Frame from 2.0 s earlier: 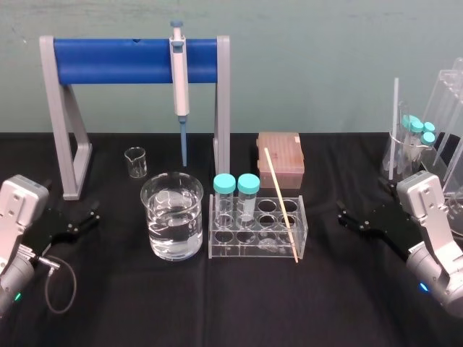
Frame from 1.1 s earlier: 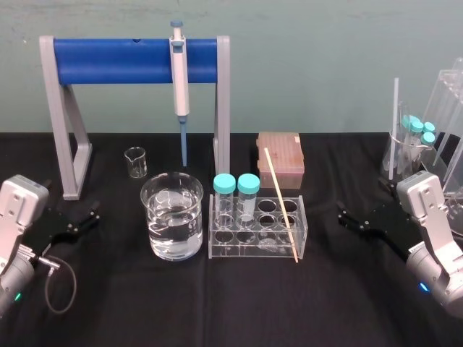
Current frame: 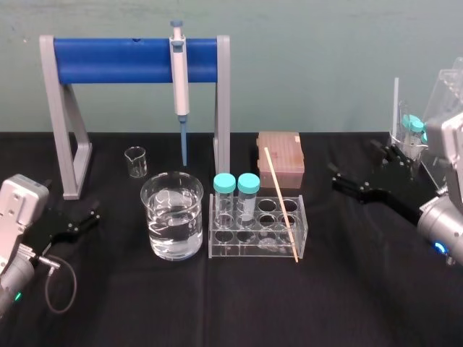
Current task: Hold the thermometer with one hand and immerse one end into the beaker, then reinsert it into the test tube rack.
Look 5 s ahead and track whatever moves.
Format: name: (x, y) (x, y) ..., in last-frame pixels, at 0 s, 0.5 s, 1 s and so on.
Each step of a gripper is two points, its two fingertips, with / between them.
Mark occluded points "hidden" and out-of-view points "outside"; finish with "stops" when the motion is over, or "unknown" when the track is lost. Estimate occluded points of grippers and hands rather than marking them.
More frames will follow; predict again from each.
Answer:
thin yellowish thermometer: (281, 205) (281, 205) (281, 205) (281, 205) (281, 205) (281, 205) (281, 205) (281, 205) (282, 205) (285, 204) (290, 203)
robot's right gripper: (327, 165)/(366, 144) (299, 165)/(333, 149) (278, 173)/(313, 159) (266, 176)/(301, 162) (259, 170)/(295, 157) (258, 170)/(294, 157) (261, 170)/(297, 158) (260, 169)/(297, 156) (261, 168)/(295, 157) (269, 166)/(287, 159) (279, 163)/(282, 162)

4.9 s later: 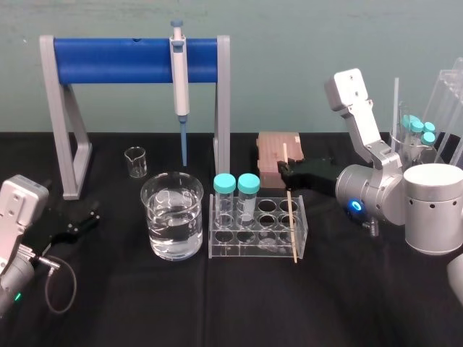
thin yellowish thermometer: (290, 203) (292, 202) (289, 200) (291, 195) (296, 170) (300, 132) (274, 85) (226, 87) (196, 96) (176, 119) (168, 134)
robot's right gripper: (277, 164)/(282, 162) (280, 163)/(283, 162) (277, 162)/(280, 162) (280, 156)/(283, 155) (289, 131)/(292, 130) (295, 92)/(298, 91) (266, 41)/(269, 40) (215, 43)/(219, 42) (182, 54)/(185, 53) (161, 81)/(164, 79) (153, 96)/(156, 94)

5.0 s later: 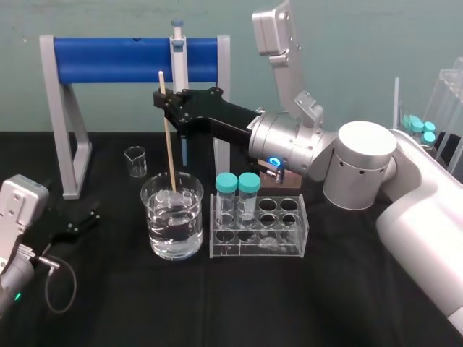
thin yellowish thermometer: (168, 134) (169, 147) (168, 153) (167, 159) (168, 162) (168, 166) stops
robot's right gripper: (153, 96)/(156, 94) (153, 109)/(156, 107) (152, 118)/(154, 116) (153, 123)/(155, 121) (153, 126)/(155, 124) (153, 130)/(156, 128) stops

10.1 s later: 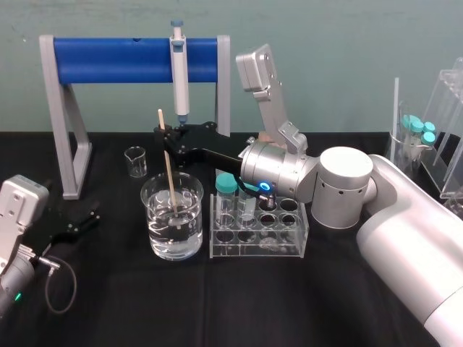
thin yellowish thermometer: (169, 167) (167, 162) (167, 139) (167, 117) (170, 115) (180, 120) (213, 108) (246, 95) (277, 93) (301, 115) (308, 143)
robot's right gripper: (154, 131)/(156, 129) (153, 128)/(155, 127) (152, 102)/(155, 101) (154, 75)/(157, 74) (157, 74)/(160, 72) (160, 81)/(163, 80) (186, 66)/(189, 64) (231, 51)/(235, 49) (272, 45)/(275, 44) (302, 78)/(306, 77) (303, 102)/(306, 101)

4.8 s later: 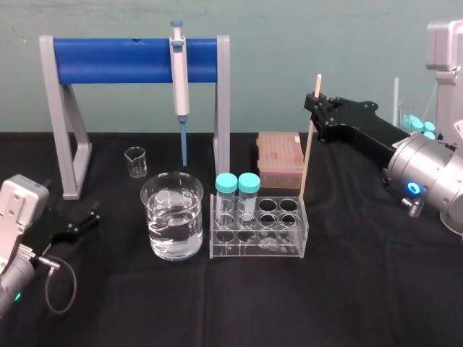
thin yellowish thermometer: (310, 139) (304, 150) (299, 161) (295, 171) (294, 179) (293, 186) (292, 191) (291, 191) (290, 192) (289, 205) (289, 205)
robot's right gripper: (306, 97)/(309, 96) (299, 108)/(302, 107) (293, 122)/(296, 121) (289, 135)/(292, 134) (283, 147)/(286, 146) (285, 152)/(288, 151) (282, 158)/(284, 156) (280, 158)/(283, 157) (277, 159)/(285, 155) (268, 161)/(291, 151) (263, 164)/(297, 149)

